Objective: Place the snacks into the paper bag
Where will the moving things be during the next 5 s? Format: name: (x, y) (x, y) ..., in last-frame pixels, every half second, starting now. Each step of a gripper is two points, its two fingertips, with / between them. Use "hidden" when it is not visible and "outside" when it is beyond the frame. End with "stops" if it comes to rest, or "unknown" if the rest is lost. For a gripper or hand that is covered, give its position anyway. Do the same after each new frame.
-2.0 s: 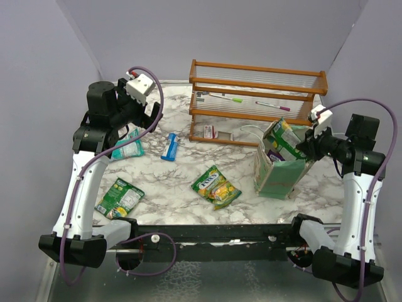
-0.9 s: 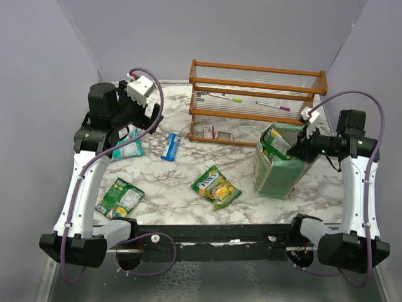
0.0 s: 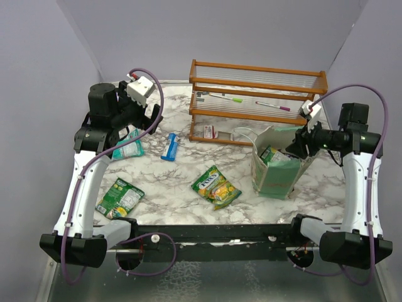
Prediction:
green and yellow Fox's candy bag: (216, 187) (216, 187) (216, 187) (216, 187) (216, 187) (216, 187) (216, 187) (217, 186) (208, 173) (206, 154) (221, 125)
robot's left gripper: (141, 101)/(163, 117) (136, 104)/(158, 118) (140, 119)/(159, 132) (162, 141)/(174, 155) (189, 167)/(196, 179) (195, 180)/(200, 189) (199, 186)/(201, 191) (200, 186)/(201, 187) (201, 172)/(201, 173) (200, 146)/(200, 146) (209, 113)/(209, 114)
robot's right gripper: (286, 148)/(293, 141) (287, 140)/(301, 125) (289, 131)/(307, 114) (288, 132)/(306, 115) (287, 138)/(304, 122) (287, 139)/(305, 122) (287, 140)/(305, 123) (287, 139)/(304, 124) (283, 136)/(298, 121) (278, 129)/(289, 111) (254, 122)/(258, 100)

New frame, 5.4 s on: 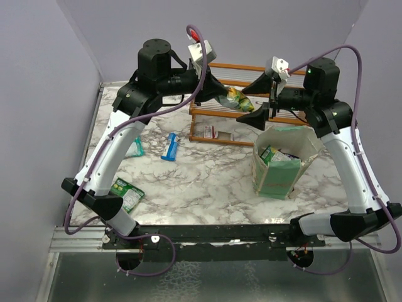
green and yellow Fox's candy bag: (234, 99) (241, 94) (244, 96) (256, 95) (277, 113) (286, 129) (288, 135) (288, 135) (287, 135) (284, 138) (282, 140)
robot's left gripper: (228, 90)/(228, 90) (238, 85)/(238, 85) (241, 87)/(242, 87) (244, 87)/(246, 92) (228, 83)/(235, 104) (196, 80)/(209, 104) (183, 83)/(198, 106) (178, 82)/(194, 105) (176, 82)/(192, 104) (175, 84)/(191, 106) (174, 85)/(190, 107)
robot's right gripper: (237, 118)/(242, 92) (237, 104)/(247, 81) (240, 105)/(244, 95) (253, 106)/(255, 101) (283, 121)/(286, 116) (297, 143)/(301, 139) (303, 145)/(306, 141) (304, 144)/(307, 140) (301, 142)/(303, 139) (289, 147)/(291, 143) (292, 147)/(295, 144)

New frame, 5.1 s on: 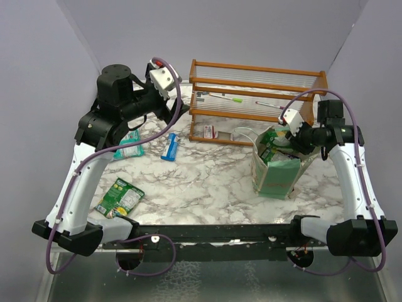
teal snack pouch: (124, 146) (124, 146) (124, 146) (124, 146) (124, 146) (124, 146) (124, 146) (125, 146) (132, 145) (144, 141) (167, 124)
robot's left gripper: (174, 85)/(190, 107) (172, 87)/(188, 108) (162, 94)/(179, 112) (139, 109)/(161, 120) (100, 124)/(123, 128) (90, 145)/(109, 144) (100, 151)/(114, 150) (109, 152)/(118, 151) (121, 151)/(123, 150) (132, 145)/(135, 145) (152, 126)/(154, 127)
robot's right gripper: (293, 147)/(296, 143) (293, 147)/(299, 138) (288, 141)/(300, 127) (278, 132)/(292, 115) (276, 138)/(291, 118) (275, 138)/(290, 119) (274, 140)/(289, 121) (274, 140)/(288, 121) (274, 140)/(288, 121) (273, 138)/(286, 120) (265, 135)/(275, 116)

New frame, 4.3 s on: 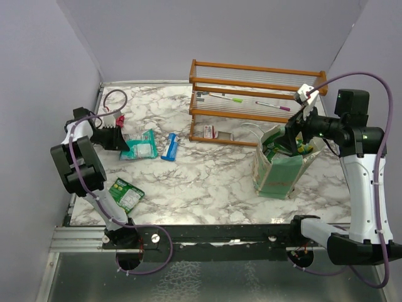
teal snack pouch: (139, 146) (156, 130) (191, 113) (224, 107) (253, 103) (256, 106) (261, 110) (271, 110) (285, 114) (298, 133) (299, 134)
robot's left gripper: (127, 149)/(130, 149) (144, 132)/(146, 133) (176, 112)/(177, 114) (216, 96)/(217, 99) (232, 101)/(233, 104) (236, 103)/(237, 107) (239, 107)/(240, 110) (233, 104)/(237, 122) (210, 96)/(218, 124) (193, 95)/(204, 119) (186, 93)/(199, 117)
robot's right gripper: (274, 139)/(288, 120) (268, 136)/(279, 117) (260, 129)/(267, 110) (257, 121)/(265, 102) (262, 113)/(269, 100) (266, 111)/(270, 102) (270, 109)/(270, 108) (282, 114)/(283, 112) (304, 111)/(306, 109) (308, 136)/(310, 134) (311, 135)/(312, 133)

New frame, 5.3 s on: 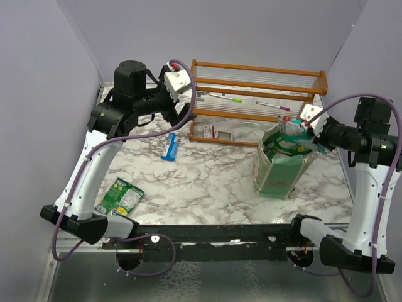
teal snack pouch: (298, 134) (293, 138) (291, 142) (287, 142) (289, 143) (290, 144) (289, 146) (289, 149) (285, 151) stops
robot's left gripper: (184, 92)/(197, 115) (183, 92)/(196, 116) (183, 93)/(196, 117) (183, 93)/(196, 117) (182, 93)/(195, 116) (183, 92)/(196, 115) (185, 92)/(197, 115) (187, 93)/(199, 116) (182, 96)/(195, 117) (174, 102)/(188, 122) (145, 117)/(165, 128)
robot's right gripper: (309, 133)/(310, 131) (301, 134)/(301, 132) (298, 139)/(299, 137) (302, 146)/(303, 144) (299, 143)/(299, 141) (300, 143)/(301, 141) (300, 148)/(301, 145) (297, 148)/(298, 145) (290, 150)/(293, 141) (284, 152)/(295, 133) (280, 134)/(294, 116)

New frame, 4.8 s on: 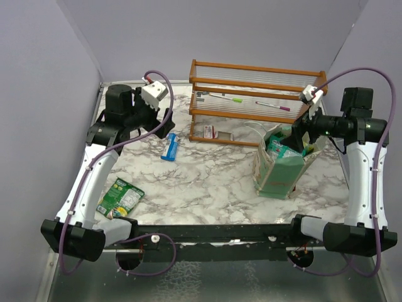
green snack pouch with white label: (120, 199) (120, 199) (120, 199) (120, 199) (121, 198) (122, 196) (127, 179) (143, 154) (162, 126) (186, 107) (207, 99)
robot's left gripper: (156, 110)/(175, 124) (131, 130)/(152, 140) (104, 163)/(123, 171) (105, 186)/(119, 192) (112, 194)/(122, 199) (119, 194)/(122, 195) (124, 173)/(127, 175) (142, 149)/(144, 151) (159, 118)/(161, 120) (182, 101)/(185, 103) (204, 92)/(207, 95)
robot's right gripper: (280, 141)/(294, 123) (279, 136)/(295, 118) (280, 137)/(296, 119) (281, 136)/(298, 118) (282, 138)/(300, 120) (282, 139)/(300, 121) (281, 139)/(299, 122) (280, 140)/(297, 122) (278, 138)/(292, 121) (276, 132)/(289, 114) (273, 122)/(284, 104)

